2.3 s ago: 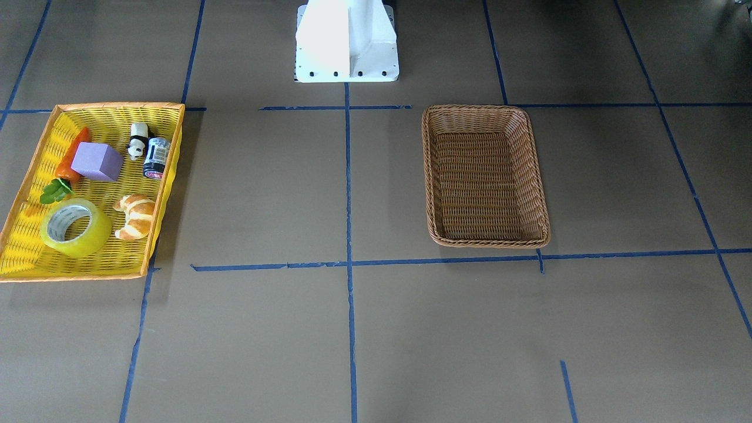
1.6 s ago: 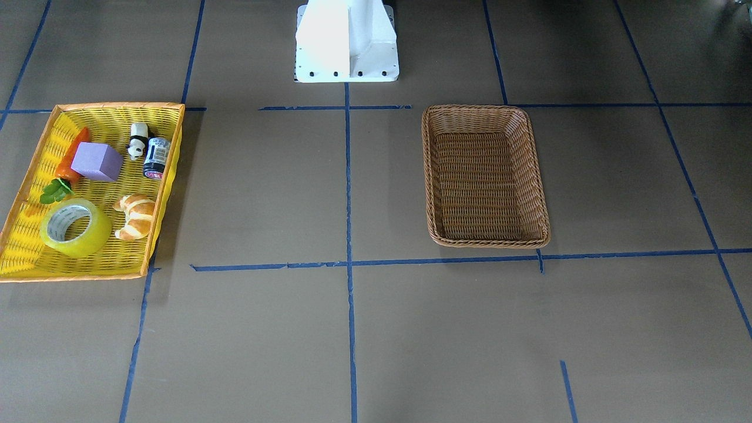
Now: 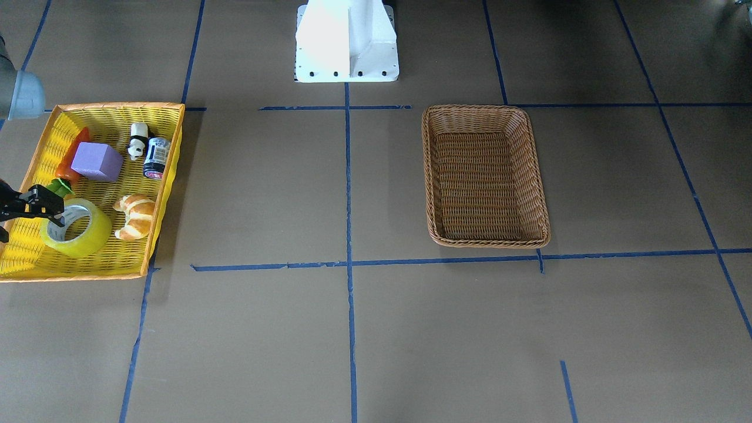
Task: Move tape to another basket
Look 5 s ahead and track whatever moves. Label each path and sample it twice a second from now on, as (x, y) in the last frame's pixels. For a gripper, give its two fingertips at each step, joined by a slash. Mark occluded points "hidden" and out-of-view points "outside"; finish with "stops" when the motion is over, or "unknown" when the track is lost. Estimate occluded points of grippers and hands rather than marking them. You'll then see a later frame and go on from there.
yellow tape roll: (76, 228) (76, 228) (72, 231) (65, 237) (60, 242) (113, 242) (175, 221) (230, 173) (268, 111) (294, 56) (306, 10)
robot's left gripper: outside outside outside outside outside outside (725, 178)/(678, 163) (608, 166)/(572, 143) (513, 135)/(486, 101) (429, 59)/(415, 11) outside
robot's right gripper: (57, 226)/(5, 239) (73, 229)/(26, 244) (66, 234)/(45, 241) (43, 240)/(33, 243) (37, 247)/(27, 250) (91, 248)/(81, 250) (170, 233)/(162, 235) (225, 184)/(219, 188) (274, 112)/(269, 119) (301, 56)/(298, 65) (314, 14)/(313, 25)

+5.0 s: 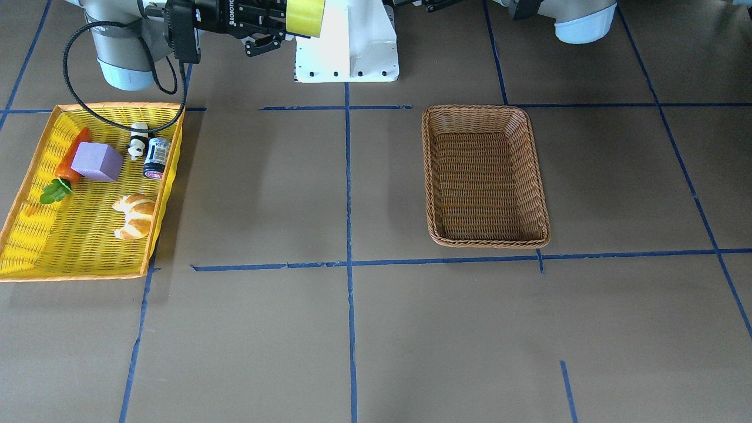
yellow tape roll: (305, 11) (314, 6) (321, 2) (327, 1) (333, 1) (337, 0) hidden hidden hidden hidden hidden
robot's left gripper: outside outside outside outside outside outside outside outside outside outside (341, 15)/(339, 6)
robot's right gripper: (312, 16)/(311, 27) (325, 2)/(324, 13) outside/(333, 5) outside/(339, 4) outside/(344, 0) outside outside outside/(340, 13) outside/(320, 31) (289, 20)/(275, 70) (224, 81)/(199, 114)

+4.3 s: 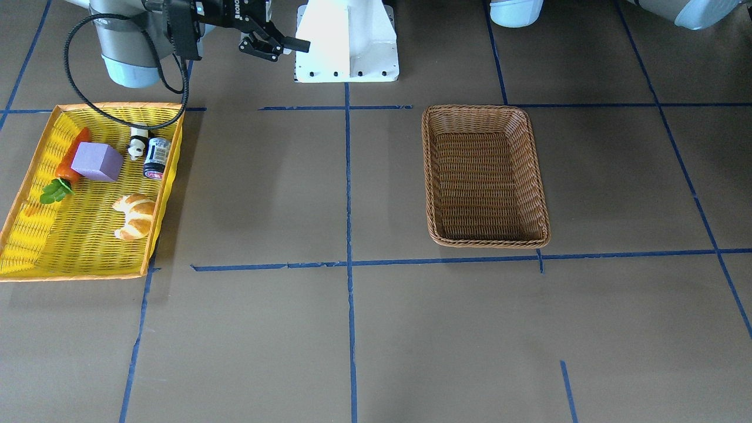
yellow tape roll: hidden hidden hidden (425, 110) (469, 139) (479, 154) (478, 164) (477, 173) stops
robot's left gripper: outside outside (349, 52)/(345, 43) (393, 115)/(386, 111) (446, 150)/(437, 149) (484, 166)/(475, 166) (472, 168)/(463, 168) (467, 171)/(454, 171) (492, 172)/(450, 169) (596, 195)/(548, 183) outside/(718, 178)
robot's right gripper: outside/(300, 48) (256, 52)/(236, 94) (200, 115)/(169, 139) (153, 169)/(109, 181) (96, 173)/(39, 181) (33, 146)/outside (27, 143)/outside (27, 143)/outside (24, 143)/outside outside outside

